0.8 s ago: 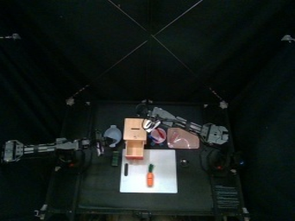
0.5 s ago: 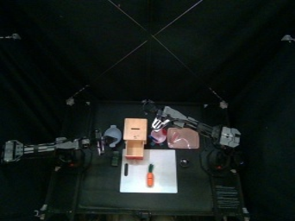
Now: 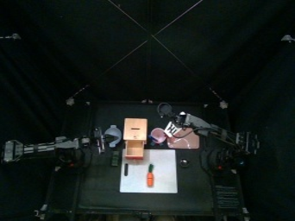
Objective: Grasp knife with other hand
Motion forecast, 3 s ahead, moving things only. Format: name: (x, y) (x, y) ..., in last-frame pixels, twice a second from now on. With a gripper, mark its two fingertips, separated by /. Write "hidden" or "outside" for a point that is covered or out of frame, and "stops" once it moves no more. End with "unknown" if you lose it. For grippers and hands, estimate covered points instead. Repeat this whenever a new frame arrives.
red plastic knife: (165, 136) (165, 146) (159, 154) (156, 157) (154, 158) (153, 160) (153, 168)
robot's left gripper: (118, 138)/(118, 140) (120, 137)/(120, 138) (129, 146)/(129, 149) (140, 154)/(139, 164) (146, 158)/(144, 168) (145, 162)/(145, 164) (143, 171)/(142, 172)
robot's right gripper: (167, 129)/(170, 126) (171, 142)/(172, 140) (168, 151)/(168, 150) (163, 156)/(163, 155) (162, 156)/(162, 156) (163, 156)/(163, 156) (166, 173)/(166, 172)

